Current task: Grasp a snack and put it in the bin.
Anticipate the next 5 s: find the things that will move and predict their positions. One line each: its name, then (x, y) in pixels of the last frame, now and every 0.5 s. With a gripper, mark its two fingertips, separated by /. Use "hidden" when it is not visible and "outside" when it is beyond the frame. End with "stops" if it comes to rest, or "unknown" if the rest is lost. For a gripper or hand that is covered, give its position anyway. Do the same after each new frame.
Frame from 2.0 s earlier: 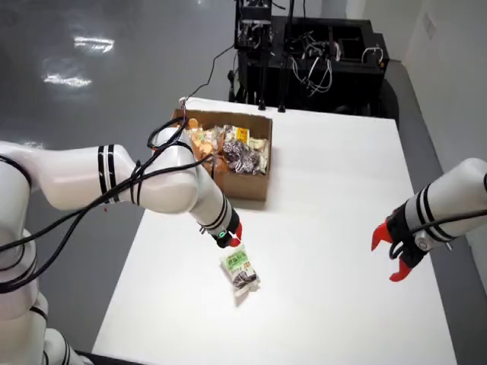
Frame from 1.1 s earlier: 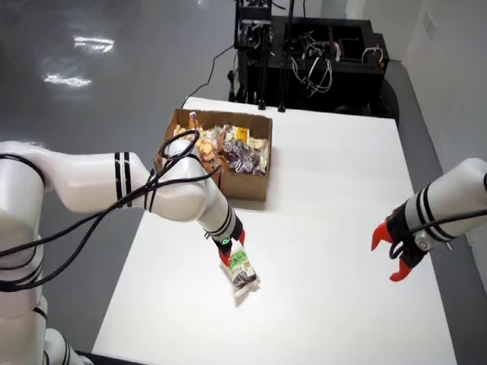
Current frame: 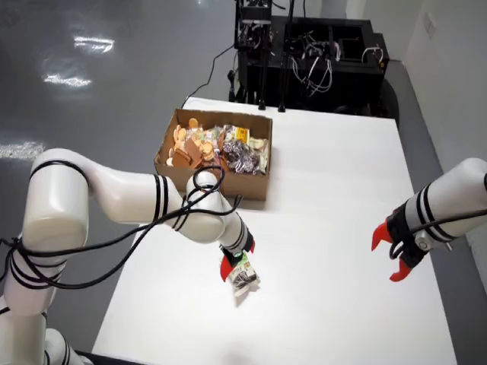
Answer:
green and white snack packet: (240, 271) (240, 271) (240, 271) (240, 271) (240, 271) (239, 271) (240, 271) (242, 271) (243, 271) (244, 269) (248, 264)
left gripper: (253, 254)/(224, 282) (259, 262)/(231, 288) (262, 261)/(234, 287) (257, 258)/(231, 281) (257, 256)/(232, 277) (256, 255)/(231, 275) (254, 259)/(231, 278) (255, 262)/(234, 280) (255, 266)/(236, 282) (254, 266)/(237, 282) (255, 264)/(244, 276)

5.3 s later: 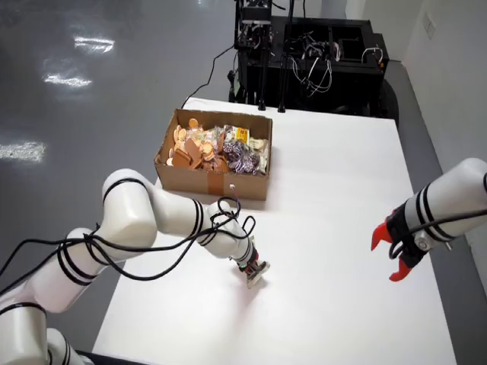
green and white snack packet: (250, 262) (251, 227) (249, 179) (245, 145) (242, 115) (250, 151) (252, 162) stops
left gripper: (256, 263)/(249, 272) (257, 227)/(250, 237) (256, 179)/(250, 189) (251, 144)/(247, 154) (248, 112)/(244, 121) (252, 104)/(242, 120) (259, 125)/(251, 139) (266, 151)/(262, 161) (272, 179)/(269, 185) (276, 207)/(273, 212) (277, 231)/(275, 234)

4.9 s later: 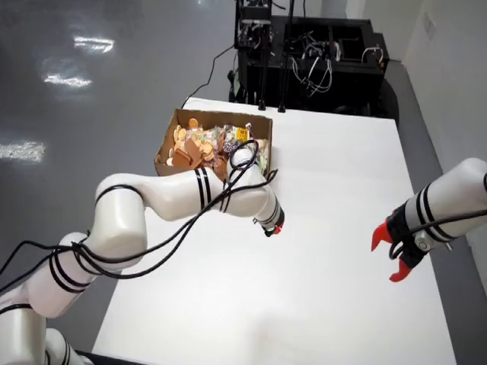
left gripper: (280, 230)/(277, 233) (276, 232)/(274, 235) (279, 229)/(278, 232) (278, 234)/(275, 237) (279, 236)/(277, 240) (275, 240)/(273, 245) (271, 244)/(268, 250) stops

